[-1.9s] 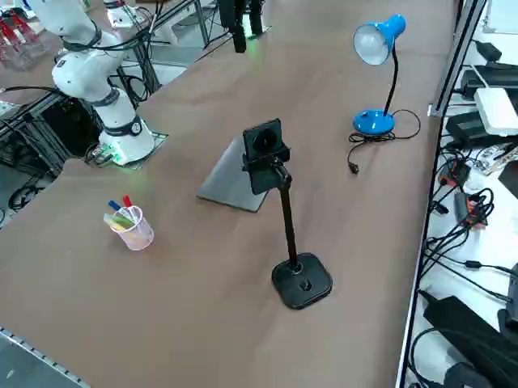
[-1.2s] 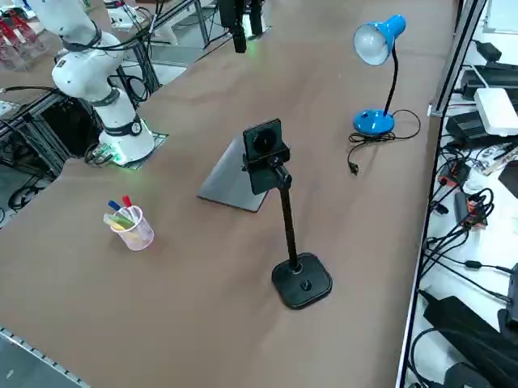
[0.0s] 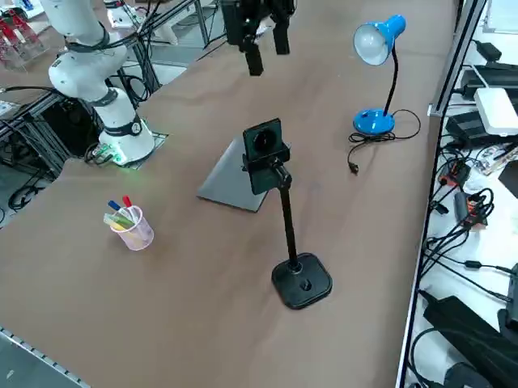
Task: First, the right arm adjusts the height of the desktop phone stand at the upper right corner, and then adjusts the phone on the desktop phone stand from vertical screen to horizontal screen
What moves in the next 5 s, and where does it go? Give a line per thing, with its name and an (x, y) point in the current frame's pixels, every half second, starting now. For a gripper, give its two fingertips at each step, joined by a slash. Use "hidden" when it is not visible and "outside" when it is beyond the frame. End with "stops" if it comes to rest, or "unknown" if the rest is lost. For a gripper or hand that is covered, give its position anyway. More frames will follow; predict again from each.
gripper: (257, 75)/(284, 55) (246, 110)/(280, 89) (257, 141)/(286, 125) (264, 157)/(291, 143) (266, 174)/(291, 163) (266, 181)/(291, 171) (268, 180)/(293, 170) (269, 182)/(293, 172) (272, 185)/(291, 177) (276, 184)/(289, 179) (276, 184)/(290, 180)

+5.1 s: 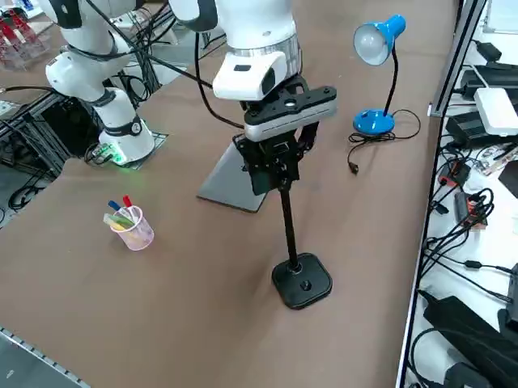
dark green smartphone: (266, 158) (268, 167) (270, 174) (271, 179) (272, 184) (273, 190) (274, 195) stops
black desktop phone stand: (291, 241) (292, 244) (292, 247) (293, 249) (294, 251) (294, 253) stops
gripper: (277, 185)/(290, 180) (279, 193)/(292, 189) (281, 202)/(294, 197) (283, 206)/(295, 202) (283, 211)/(295, 207) (283, 217)/(296, 213) (285, 222)/(297, 219) (285, 226)/(297, 222) (285, 226)/(297, 222) (286, 227)/(298, 223) (281, 234)/(300, 228)

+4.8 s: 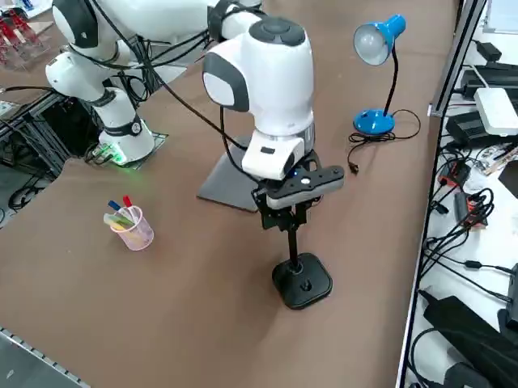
gripper: (285, 228)/(298, 223) (274, 242)/(306, 232) (271, 239)/(310, 227) (265, 218)/(306, 204) (259, 205)/(300, 190) (253, 181)/(291, 160) (274, 159)/(302, 136) (307, 149)/(323, 130) (320, 154)/(326, 143) (325, 165)/(321, 160) (326, 190)/(310, 184)

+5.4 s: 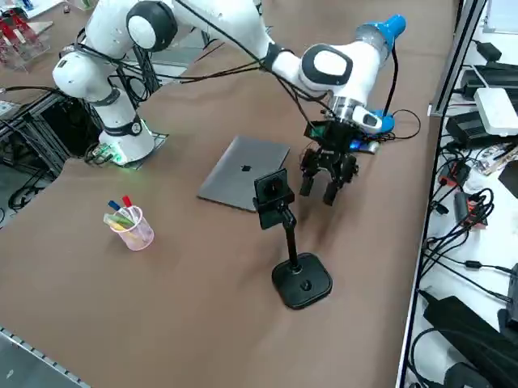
gripper: (328, 204)/(304, 195) (315, 214)/(289, 202) (303, 217)/(279, 202) (296, 223)/(273, 207) (287, 229)/(267, 211) (280, 232)/(263, 213) (277, 232)/(264, 217) (274, 230)/(265, 221) (272, 228)/(268, 223) (276, 226)/(273, 223) (283, 223)/(280, 220)

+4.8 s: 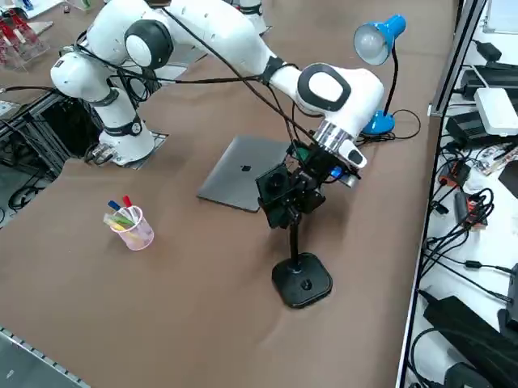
gripper: (280, 225)/(277, 221) (285, 222)/(281, 219) (288, 220)/(284, 216) (293, 216)/(289, 212) (297, 210)/(293, 207) (298, 204)/(294, 200) (299, 200)/(295, 196) (299, 197)/(293, 192) (307, 193)/(290, 178) (306, 175)/(289, 158) (296, 142)/(287, 124)

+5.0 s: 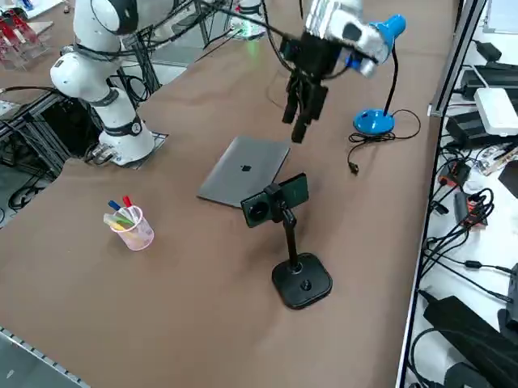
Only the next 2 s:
gripper: (296, 142)/(287, 124) (283, 107)/(285, 89) (271, 84)/(280, 65) (259, 71)/(271, 50) (243, 54)/(257, 35)

